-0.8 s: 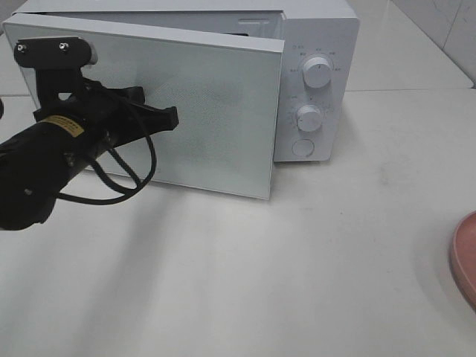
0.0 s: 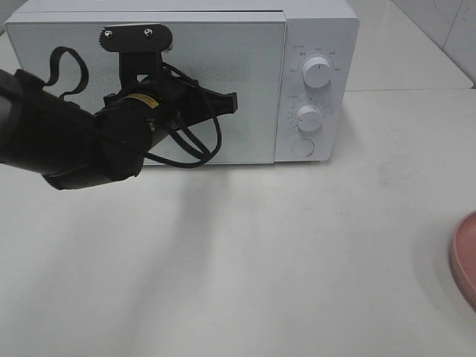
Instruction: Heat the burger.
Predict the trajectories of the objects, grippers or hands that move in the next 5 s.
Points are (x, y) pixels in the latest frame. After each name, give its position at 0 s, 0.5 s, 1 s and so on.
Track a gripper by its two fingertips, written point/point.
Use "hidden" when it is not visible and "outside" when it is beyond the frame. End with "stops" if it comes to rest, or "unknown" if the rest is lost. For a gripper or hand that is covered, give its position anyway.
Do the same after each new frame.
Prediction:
black robot gripper: (201, 100)/(196, 99) (217, 124)/(212, 122) (233, 148)/(229, 146) (222, 217)/(223, 212) (130, 223)/(136, 212) outside outside outside outside outside outside

